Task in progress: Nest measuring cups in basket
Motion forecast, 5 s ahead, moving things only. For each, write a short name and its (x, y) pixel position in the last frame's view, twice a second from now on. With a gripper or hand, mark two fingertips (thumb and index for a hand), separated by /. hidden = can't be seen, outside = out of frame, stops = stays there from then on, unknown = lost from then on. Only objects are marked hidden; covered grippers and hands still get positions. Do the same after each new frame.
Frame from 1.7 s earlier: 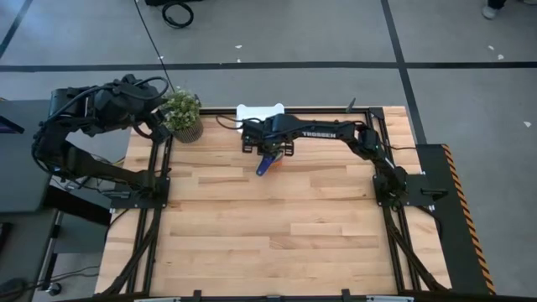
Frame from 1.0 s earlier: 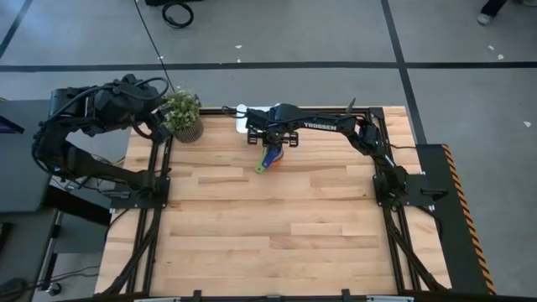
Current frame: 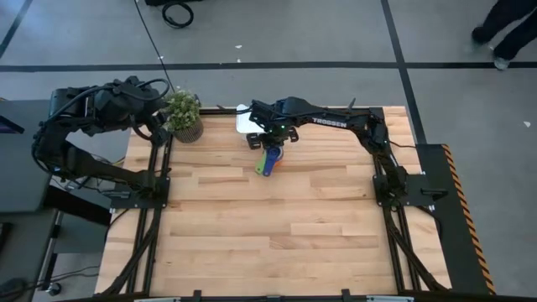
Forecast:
hand on the left: outside outside (514, 22)/(493, 36) (504, 47)/(483, 59) (477, 77)/(462, 87) (469, 93)/(457, 102) (484, 108)/(469, 115) (492, 108)/(476, 113) (467, 105)/(454, 112) (435, 92)/(425, 100) (437, 101)/(428, 108)
hand on the right: outside outside outside outside outside outside outside (516, 205)/(508, 214) (523, 195)/(517, 209) (477, 157)/(474, 167) (490, 171)/(487, 183)
robot's left gripper: (170, 105)/(174, 112) (189, 113)/(193, 120) (205, 142)/(208, 147) (216, 157)/(218, 161) (233, 158)/(235, 161) (248, 162)/(250, 166) (251, 167)/(253, 171) (255, 165)/(257, 170) (257, 168)/(258, 172) (253, 170)/(255, 174) (255, 162)/(257, 166)
robot's right gripper: (264, 150)/(267, 150) (283, 161)/(283, 161) (288, 165)/(288, 165) (288, 169)/(288, 169) (281, 164)/(281, 164) (279, 176)/(279, 176) (278, 178)/(278, 178) (273, 174)/(273, 174) (270, 171)/(270, 171) (277, 164)/(277, 164) (313, 158)/(313, 158)

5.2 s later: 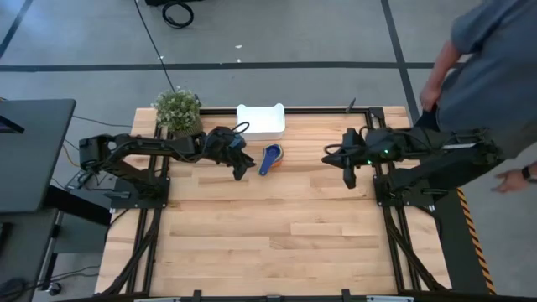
hand on the left: (438, 104)/(429, 112) (459, 118)/(448, 125) (459, 118)/(446, 125) (442, 104)/(432, 112) (434, 96)/(425, 105) (429, 93)/(421, 102) (427, 96)/(419, 104) (425, 97)/(417, 106) (425, 94)/(416, 102) (428, 94)/(419, 102) (429, 94)/(421, 102)
hand on the right: (495, 176)/(492, 190) (495, 216)/(489, 224) (501, 195)/(495, 203) (518, 157)/(517, 162) (502, 136)/(500, 142) (484, 127)/(479, 133) (484, 131)/(480, 138) (483, 134)/(478, 142) (458, 133)/(453, 138) (462, 131)/(458, 138) (464, 131)/(460, 138)
robot's left gripper: (254, 161)/(256, 165) (245, 152)/(248, 156) (243, 152)/(246, 155) (244, 155)/(248, 158) (255, 161)/(259, 163) (270, 157)/(272, 158) (259, 159)/(262, 159) (255, 161)/(260, 161) (246, 158)/(265, 158) (245, 152)/(265, 153) (254, 157)/(274, 161)
robot's right gripper: (322, 160)/(322, 160) (325, 171)/(325, 171) (325, 179)/(325, 179) stops

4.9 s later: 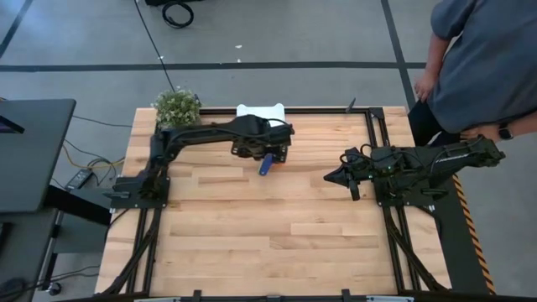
robot's left gripper: (252, 155)/(272, 159) (256, 161)/(275, 169) (259, 159)/(277, 168) (259, 158)/(276, 168) (260, 158)/(276, 168) (261, 159)/(276, 168) (263, 160)/(274, 167) (265, 161)/(272, 166) stops

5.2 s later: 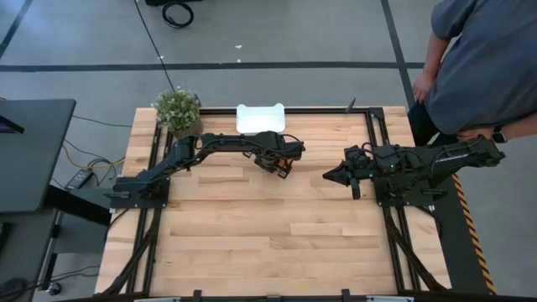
orange measuring cup: (277, 159) (277, 159) (277, 157) (277, 156) (276, 151) (273, 144) (268, 132) (264, 125) (261, 119) (260, 114) (259, 109)
robot's left gripper: (264, 164)/(267, 165) (263, 164)/(266, 165) (262, 162)/(264, 163) (260, 160)/(262, 162) (258, 158)/(260, 159) (254, 149)/(256, 150) (248, 137)/(251, 139) (243, 130)/(245, 132) (239, 118)/(241, 121) (237, 111)/(239, 113) (237, 103)/(239, 106)

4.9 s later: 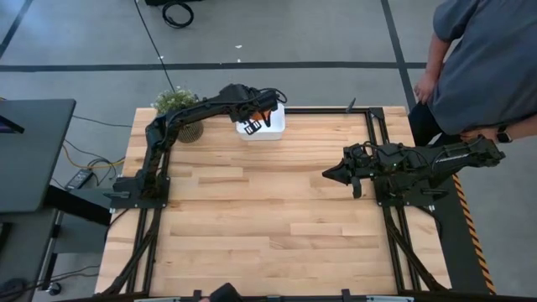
blue measuring cup: hidden hidden hidden (258, 97) (259, 99) (261, 103) (263, 106) stops
green measuring cup: hidden hidden hidden (259, 99) (260, 101) (262, 104) (264, 107) (265, 108) (263, 109) (262, 110) hidden
hand on the left: (430, 96)/(423, 104) (431, 97)/(423, 106) (431, 98)/(422, 107) (430, 100)/(422, 108) (430, 98)/(422, 106) (433, 94)/(424, 102) (445, 100)/(437, 108) (461, 102)/(451, 111) (464, 99)/(454, 108) stops
hand on the right: (465, 133)/(461, 138) (466, 134)/(461, 140) (465, 136)/(461, 142) (465, 137)/(460, 143) (462, 136)/(458, 143) (463, 133)/(459, 140) (480, 139)/(476, 146) (493, 146)/(488, 154) stops

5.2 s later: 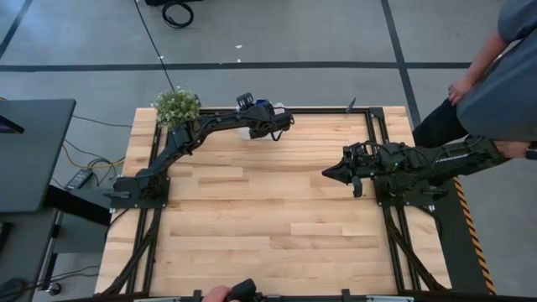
robot's left gripper: (243, 106)/(244, 108) (243, 108)/(244, 110) (240, 113)/(241, 115) (242, 112)/(243, 115) (242, 112)/(244, 116) (242, 112)/(243, 115) (242, 111)/(244, 115) (242, 108)/(244, 115) stops

